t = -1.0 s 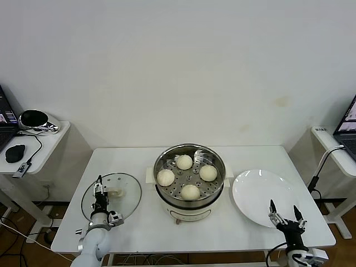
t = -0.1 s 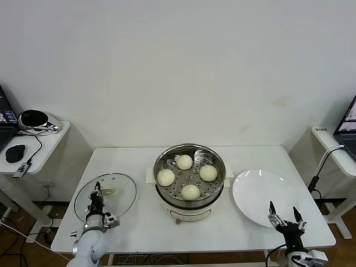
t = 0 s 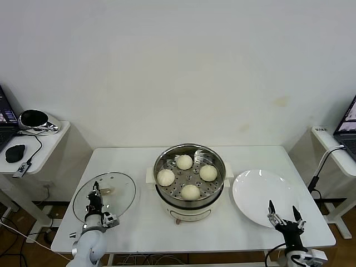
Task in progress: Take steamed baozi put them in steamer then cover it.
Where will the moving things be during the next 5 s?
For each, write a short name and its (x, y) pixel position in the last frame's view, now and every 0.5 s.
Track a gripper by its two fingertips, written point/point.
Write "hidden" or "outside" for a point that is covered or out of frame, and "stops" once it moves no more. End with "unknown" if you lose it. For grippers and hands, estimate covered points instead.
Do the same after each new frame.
glass lid with cream handle: (104, 197) (89, 192) (95, 177) (137, 169) (161, 167) (186, 166) (190, 167) (190, 170) stops
robot's left gripper: (98, 169)/(99, 171) (81, 163)/(82, 164) (79, 147)/(80, 148) (121, 137)/(122, 139) (161, 132)/(162, 134) (182, 131)/(183, 132) (187, 136)/(187, 137) (184, 140)/(185, 141) (184, 141)/(184, 142) (185, 142)/(185, 143) (189, 137)/(191, 148)
robot's right gripper: (296, 200)/(274, 194) (295, 197)/(273, 191) (294, 194)/(272, 189) (292, 199)/(270, 194) (290, 204)/(267, 199) stops

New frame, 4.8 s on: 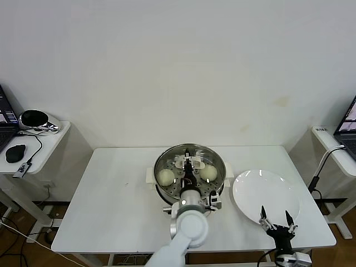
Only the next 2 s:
robot's left gripper: (187, 139)/(188, 146) (189, 137)/(194, 154) (157, 136)/(171, 151) (109, 161)/(133, 169) (100, 207)/(124, 212)
robot's right gripper: (288, 204)/(266, 199) (291, 205)/(268, 199) (286, 202)/(263, 198) (272, 203)/(249, 203) (264, 206)/(241, 207)

